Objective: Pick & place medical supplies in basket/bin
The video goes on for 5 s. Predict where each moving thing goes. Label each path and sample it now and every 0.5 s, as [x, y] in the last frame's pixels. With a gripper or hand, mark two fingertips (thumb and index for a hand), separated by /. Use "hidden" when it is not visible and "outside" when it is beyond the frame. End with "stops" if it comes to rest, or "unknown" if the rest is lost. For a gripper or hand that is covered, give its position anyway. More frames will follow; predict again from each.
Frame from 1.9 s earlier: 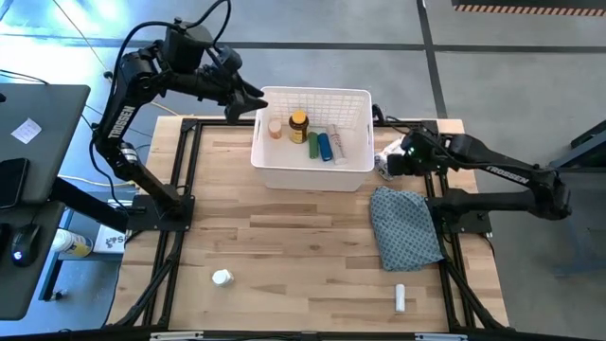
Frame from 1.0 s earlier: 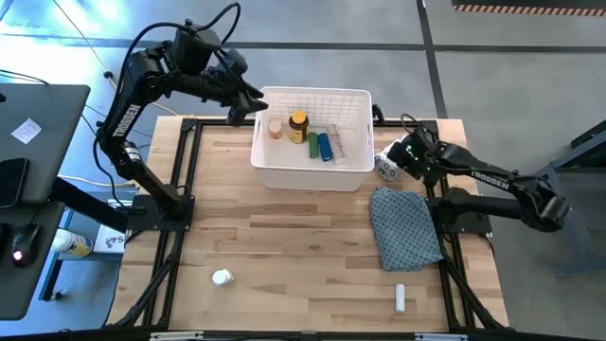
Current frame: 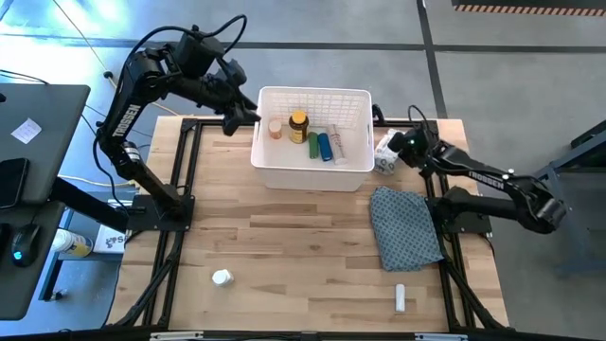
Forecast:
white printed plastic packet: [388, 152] [398, 123] [369, 123] [340, 123] [326, 138] [327, 149] [323, 160] stops
robot's left gripper: [256, 109]/[261, 119] [241, 102]/[247, 114] [243, 97]/[249, 109] [241, 97]/[248, 109] [243, 99]/[248, 110] [248, 90]/[253, 103] [247, 97]/[251, 111] [246, 98]/[250, 112] [244, 96]/[249, 109] stops
robot's right gripper: [399, 153]/[399, 153] [405, 113]/[405, 113] [380, 83]/[380, 83] [334, 103]/[334, 103] [321, 122]/[321, 122] [318, 141]/[318, 141] [322, 161]/[322, 161] [326, 165]/[326, 165] [331, 151]/[331, 150] [328, 146]/[331, 144] [309, 139]/[311, 138]

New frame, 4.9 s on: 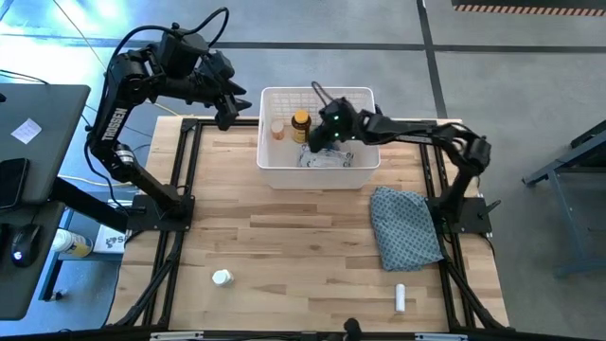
robot's left gripper: [245, 93]/[251, 105] [244, 95]/[250, 108] [241, 95]/[246, 109] [242, 107]/[247, 119] [234, 144]/[236, 156] [231, 198]/[232, 213] [217, 245]/[217, 261] [220, 254]/[221, 275] [206, 257]/[209, 280] [202, 276]/[205, 297] [206, 271]/[214, 289]
robot's right gripper: [310, 131]/[313, 130] [310, 156]/[313, 154] [301, 144]/[304, 143] [305, 132]/[307, 130] [307, 162]/[308, 158] [309, 199]/[310, 195] [332, 239]/[332, 234] [340, 248]/[340, 243] [344, 239]/[345, 234] [346, 241]/[347, 237] [346, 253]/[347, 248]

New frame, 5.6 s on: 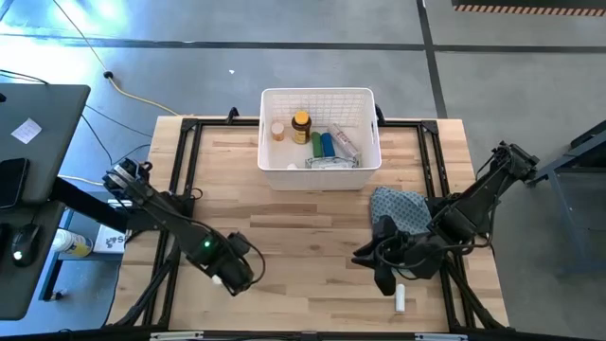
small white bottle: [223, 278] hidden hidden hidden hidden hidden hidden hidden [288, 131] [280, 132] hidden
robot's left gripper: [223, 259]/[234, 275] [221, 257]/[234, 278] [215, 269]/[225, 289] [216, 266]/[226, 286] [218, 273]/[226, 288] [220, 273]/[225, 284] [236, 260]/[241, 272] [267, 189]/[274, 201] [295, 115]/[302, 126] [297, 127]/[300, 138] [295, 138]/[296, 149]
robot's right gripper: [353, 261]/[354, 256] [353, 260]/[354, 255] [353, 258]/[354, 253] [352, 256]/[353, 251] [353, 254]/[354, 250] [354, 253]/[355, 249] [362, 250]/[363, 246] [386, 216]/[385, 211] [386, 157]/[389, 153] [382, 145]/[385, 143] [380, 153]/[382, 150]

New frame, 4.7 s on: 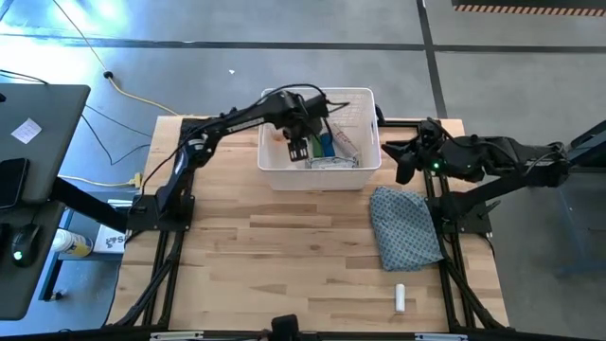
human hand: outside [254, 339]/[260, 329] [243, 339]/[255, 321] [237, 338]/[251, 317] [236, 339]/[247, 316] [237, 339]/[246, 315] [239, 339]/[248, 317] outside outside outside outside
robot's left gripper: [295, 133]/[298, 145] [288, 141]/[290, 151] [283, 141]/[285, 151] [280, 135]/[282, 146] [278, 137]/[281, 149] [274, 137]/[280, 154] [280, 125]/[287, 144] [288, 118]/[296, 136] [291, 114]/[301, 130] [292, 147]/[303, 165] [291, 181]/[302, 200]
robot's right gripper: [381, 147]/[384, 144] [379, 156]/[381, 153] [380, 159]/[382, 157] [380, 158]/[382, 156] [380, 158]/[382, 156] [380, 160]/[382, 157] [380, 160]/[382, 157] [380, 165]/[383, 163] [376, 220]/[381, 216] [393, 277]/[401, 269] [401, 295]/[410, 287]

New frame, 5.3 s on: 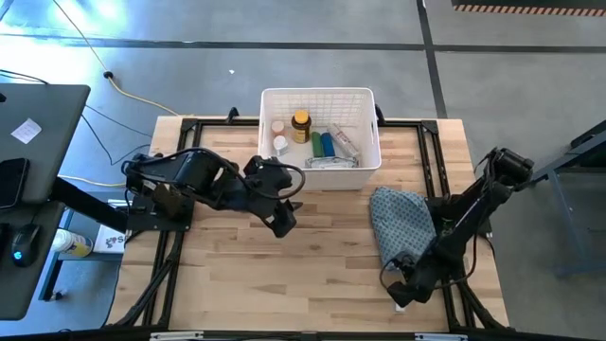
white gauze roll: [400, 298] [400, 298] [396, 298] [366, 258] [320, 189] [331, 127] hidden hidden [331, 126] stops
robot's left gripper: [291, 184]/[303, 203] [292, 183]/[303, 203] [287, 179]/[297, 200] [265, 136]/[276, 156] [255, 115]/[264, 136] [254, 98]/[262, 117] [266, 92]/[278, 107] [273, 94]/[286, 107] [260, 103]/[273, 118] [253, 103]/[265, 119] [255, 108]/[266, 124]
robot's right gripper: [401, 299]/[412, 291] [395, 300]/[405, 294] [392, 304]/[400, 299] [370, 291]/[371, 291] [323, 196]/[323, 196] [332, 131]/[332, 131] [334, 132]/[335, 132] [335, 133]/[335, 133] [333, 129]/[339, 127] [342, 110]/[349, 109] [333, 159]/[337, 157]

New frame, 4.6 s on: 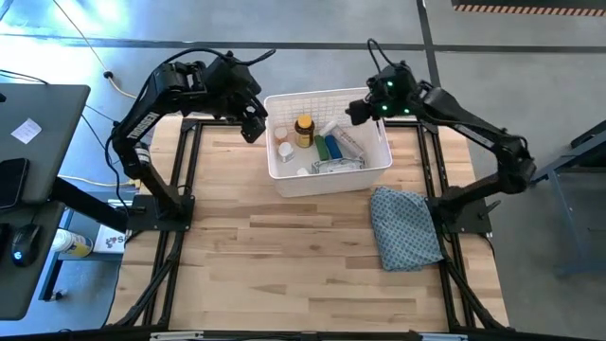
robot's left gripper: [253, 104]/[265, 119] [256, 108]/[266, 124] [256, 110]/[267, 125] [258, 113]/[268, 129] [258, 113]/[268, 129] [259, 115]/[268, 130] [259, 115]/[268, 131] [243, 103]/[251, 117] [227, 135]/[227, 135] [211, 153]/[211, 153] [218, 168]/[218, 168]
robot's right gripper: [345, 111]/[351, 110] [332, 166]/[336, 164] [326, 192]/[334, 190] [308, 188]/[316, 187] [306, 182]/[314, 181] [305, 187]/[313, 185] [304, 190]/[312, 188] [317, 176]/[323, 173] [356, 169]/[356, 169] [378, 173]/[378, 173] [386, 184]/[386, 184]

